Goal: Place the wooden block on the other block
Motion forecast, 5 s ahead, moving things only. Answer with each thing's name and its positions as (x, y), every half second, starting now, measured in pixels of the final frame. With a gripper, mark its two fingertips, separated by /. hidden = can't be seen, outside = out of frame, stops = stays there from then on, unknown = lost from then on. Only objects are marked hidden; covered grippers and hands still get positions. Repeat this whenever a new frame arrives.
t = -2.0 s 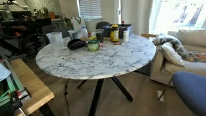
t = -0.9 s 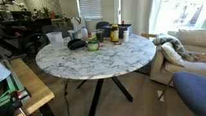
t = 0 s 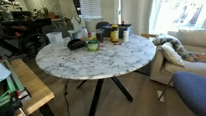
gripper: (80, 15)/(79, 14) (83, 25)/(85, 22) (94, 18)/(90, 17) (99, 20)/(91, 19) (101, 20)/(93, 19) (95, 30)/(87, 29) (98, 31)/(89, 31) (99, 40)/(90, 39) (100, 38)/(91, 38) (101, 35)/(91, 35) (94, 40)/(86, 39)

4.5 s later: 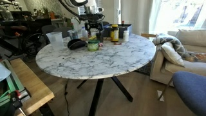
green can: (93, 46) (93, 46) (93, 46) (95, 50) stops
green plastic lid: (94, 42) (94, 42) (94, 42) (97, 45) (96, 52) (96, 57) (97, 59) stops
black glasses case: (77, 44) (79, 44) (81, 43) (86, 43) stops
gripper: (100, 35)/(91, 36) (94, 40)/(85, 40) (98, 43)/(89, 43) (103, 45)/(92, 45) (102, 44)/(91, 43) (103, 42)/(93, 42) (91, 39)/(82, 40) (91, 39)/(82, 40) (95, 36)/(85, 37) (97, 34)/(87, 35) (102, 36)/(91, 37)

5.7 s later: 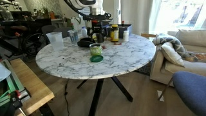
green plastic lid: (97, 59) (97, 59) (97, 60) (97, 63) stops
gripper: (103, 42)/(92, 41) (102, 45)/(92, 45) (102, 47)/(91, 47) (103, 49)/(90, 49) (103, 43)/(92, 43) (102, 40)/(91, 40) (104, 39)/(93, 40) (104, 44)/(94, 46) (102, 48)/(95, 49) (104, 47)/(96, 49) (103, 48)/(95, 49)

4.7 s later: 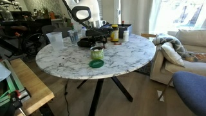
gripper: (104, 48)/(94, 49) (103, 49)/(94, 50) (100, 49)/(92, 50) (99, 49)/(91, 50) (98, 49)/(95, 49) (97, 45)/(94, 45) (89, 32)/(86, 33) (88, 32)/(85, 32) (85, 27)/(84, 28) (84, 25)/(83, 26) (81, 27)/(80, 28)

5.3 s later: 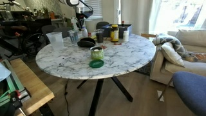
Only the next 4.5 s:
gripper: (81, 30)/(80, 31) (82, 32)/(81, 33) (81, 34)/(80, 35) (81, 35)/(80, 36) (82, 35)/(81, 36) (82, 35)/(82, 37) (82, 30)/(81, 34) (78, 22)/(77, 26) (69, 13)/(69, 17) (58, 5)/(58, 9)

